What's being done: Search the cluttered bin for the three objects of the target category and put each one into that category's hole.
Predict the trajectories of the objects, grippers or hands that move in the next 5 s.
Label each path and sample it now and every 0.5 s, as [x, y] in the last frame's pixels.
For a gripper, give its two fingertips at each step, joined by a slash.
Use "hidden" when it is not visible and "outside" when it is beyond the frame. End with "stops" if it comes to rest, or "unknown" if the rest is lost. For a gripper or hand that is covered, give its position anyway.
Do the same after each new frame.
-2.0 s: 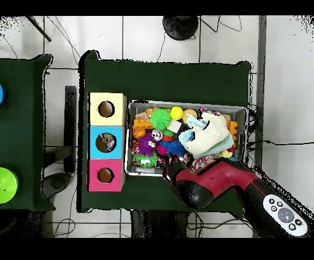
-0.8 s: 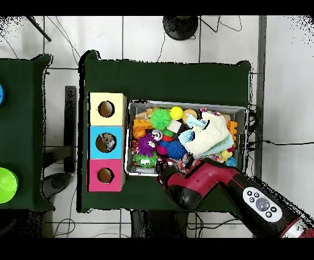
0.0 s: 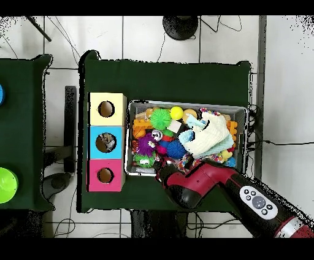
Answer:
crushed red soda can: [165, 164] [165, 164] [165, 164] [166, 162] [169, 157] [172, 151] [165, 155] [168, 160] [162, 162] [152, 164] [138, 164]
gripper: [155, 163]/[158, 155] [155, 163]/[158, 156] [155, 163]/[158, 156] [159, 162]/[162, 157] [168, 154]/[168, 154] [170, 151]/[170, 151] [163, 154]/[163, 154] [164, 158]/[164, 158] [161, 158]/[161, 158] [147, 160]/[147, 160] [135, 158]/[135, 158]

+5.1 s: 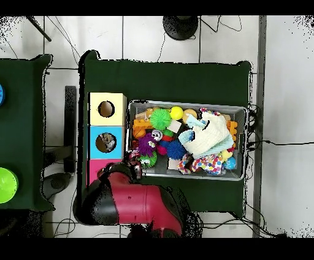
crushed red soda can: [135, 164] [126, 162] [125, 157] [126, 155] [125, 154] [123, 152] [123, 151] [121, 151] [114, 151] [110, 146] [109, 143]
gripper: [134, 157]/[134, 157] [124, 156]/[124, 156] [123, 151]/[123, 151] [127, 149]/[127, 149] [125, 150]/[125, 150] [122, 147]/[122, 147] [124, 146]/[124, 146] [120, 146]/[120, 146] [113, 149]/[113, 149] [109, 143]/[109, 143] [108, 140]/[109, 140]

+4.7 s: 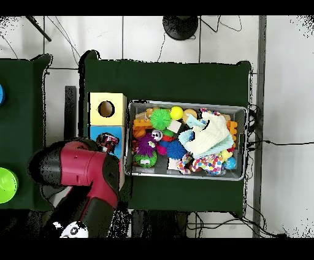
gripper: [109, 141]/[109, 141] [108, 140]/[108, 140] [106, 140]/[106, 140] [100, 139]/[100, 139] [93, 136]/[103, 139] [92, 135]/[102, 138] [106, 131]/[116, 135] [127, 125]/[137, 131] [159, 125]/[169, 130] [172, 114]/[183, 119] [163, 115]/[174, 118]

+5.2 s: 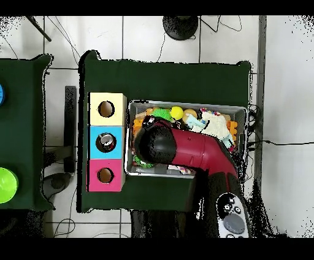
gripper: [158, 119]/[169, 121] [148, 122]/[159, 124] [146, 122]/[157, 124] [146, 123]/[157, 126] [142, 132]/[151, 138] [145, 135]/[151, 144] [145, 140]/[148, 150] [152, 141]/[155, 150] [159, 144]/[160, 153] [151, 148]/[154, 157] [148, 147]/[150, 156]

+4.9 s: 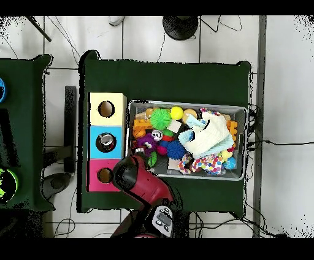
gripper: [147, 148]/[150, 157] [149, 141]/[152, 150] [149, 146]/[151, 155] [149, 142]/[151, 152] [149, 140]/[151, 149] [149, 139]/[151, 149] [147, 134]/[150, 144] [144, 130]/[147, 139] [143, 127]/[146, 136] stops

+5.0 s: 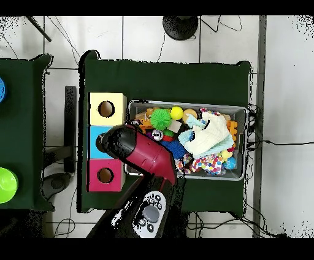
gripper: [140, 126]/[143, 136] [140, 126]/[143, 136] [141, 126]/[144, 136] [143, 126]/[146, 135] [146, 126]/[148, 135] [145, 125]/[148, 134] [145, 124]/[148, 133] [145, 122]/[148, 132] [145, 122]/[148, 131] [144, 121]/[147, 130] [143, 118]/[146, 127]

